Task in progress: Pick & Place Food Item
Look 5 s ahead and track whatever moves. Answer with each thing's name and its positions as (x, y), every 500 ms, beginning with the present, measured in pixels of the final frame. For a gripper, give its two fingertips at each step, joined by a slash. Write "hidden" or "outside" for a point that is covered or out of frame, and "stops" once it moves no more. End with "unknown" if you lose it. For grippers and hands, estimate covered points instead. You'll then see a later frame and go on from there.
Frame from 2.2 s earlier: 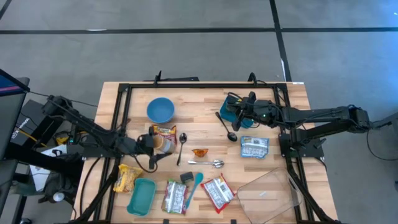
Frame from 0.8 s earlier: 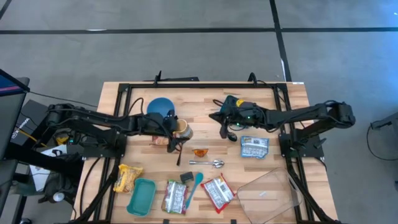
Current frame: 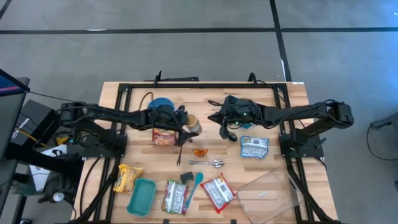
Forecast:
robot's right gripper: (208, 118)/(208, 118) (208, 122)/(208, 121) (207, 125)/(207, 120) (206, 134)/(206, 118) (202, 131)/(202, 115) (197, 131)/(197, 115) (190, 131)/(191, 115) (190, 130)/(191, 117) stops

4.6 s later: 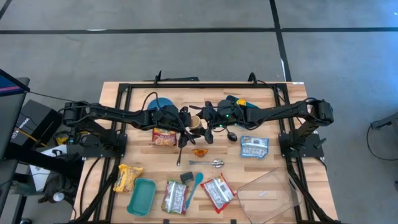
jar with tan lid: (196, 125) (197, 125) (204, 119) (215, 113) (233, 109) (245, 109) (250, 109) (252, 108) (253, 107) (249, 110) (249, 111)
robot's left gripper: (200, 124)/(200, 136) (200, 122)/(200, 138) (195, 119)/(195, 134) (195, 118)/(195, 132) stops
robot's right gripper: (190, 130)/(191, 119) (191, 130)/(192, 119) (194, 125)/(195, 114) (209, 116)/(213, 105) (227, 110)/(235, 101) (240, 104)/(249, 98) (246, 104)/(256, 100) (248, 104)/(258, 101) (247, 104)/(256, 101) (244, 105)/(254, 103) (244, 107)/(253, 104)

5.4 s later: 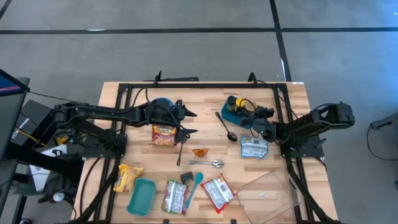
robot's left gripper: (197, 116)/(198, 130) (197, 116)/(198, 130) (197, 116)/(198, 130) (197, 116)/(198, 130) (197, 116)/(198, 130) (197, 116)/(198, 130) (197, 116)/(198, 130) (194, 127)/(194, 140) (190, 139)/(189, 152) (190, 139)/(190, 153) (193, 140)/(194, 155)
robot's right gripper: (244, 107)/(254, 104) (243, 108)/(253, 105) (241, 109)/(252, 106) (241, 109)/(252, 105) (241, 107)/(251, 103) (241, 109)/(250, 103) (238, 122)/(243, 113) stops

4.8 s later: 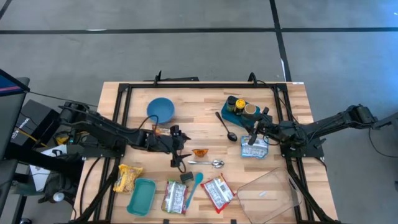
small orange packet: (200, 152) (200, 152) (200, 152) (200, 152) (201, 151) (202, 149) (207, 145) (211, 142) stops
robot's left gripper: (191, 140)/(192, 154) (195, 141)/(196, 155) (195, 138)/(197, 151) (196, 143)/(197, 152) (196, 146)/(197, 148) (197, 147)/(197, 147) (202, 140)/(202, 140) (206, 137)/(206, 137) stops
robot's right gripper: (239, 120)/(242, 115) (239, 120)/(242, 115) (239, 120)/(242, 115) (239, 120)/(242, 115) (239, 120)/(242, 115) (239, 121)/(242, 116) (235, 127)/(237, 121) (227, 131)/(228, 125) (221, 137)/(222, 130) (216, 138)/(217, 131) (216, 137)/(217, 134)

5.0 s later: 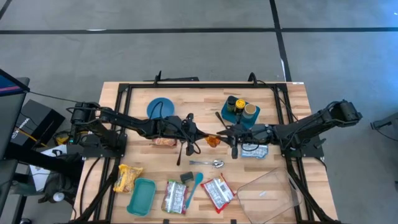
small orange packet: (213, 141) (213, 141) (213, 141) (213, 140) (213, 139) (215, 137) (220, 129) (225, 116) (228, 112) (231, 110) (234, 108)
robot's left gripper: (208, 136)/(208, 136) (208, 136)/(208, 136) (208, 136)/(208, 136) (208, 135)/(208, 137) (208, 133)/(208, 140) (204, 133)/(204, 140) (197, 130)/(198, 137) stops
robot's right gripper: (216, 137)/(217, 134) (216, 135)/(216, 135) (217, 135)/(217, 135) (217, 135)/(217, 135) (217, 135)/(217, 135) (217, 135)/(217, 135) (224, 125)/(224, 125) (228, 112)/(228, 112) (234, 103)/(234, 103) (236, 99)/(236, 99) (237, 101)/(237, 101)

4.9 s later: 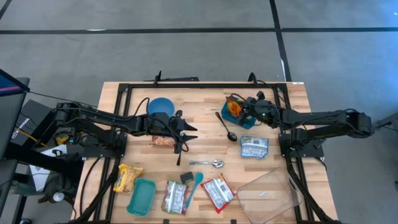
robot's right gripper: (237, 101)/(237, 101) (238, 103)/(238, 103) (237, 107)/(237, 107) (237, 108)/(237, 108) (236, 109)/(236, 109) (235, 111)/(235, 111) (235, 111)/(235, 111) (234, 112)/(236, 109) (235, 109)/(237, 107) (240, 102)/(243, 100) (240, 109)/(242, 106)

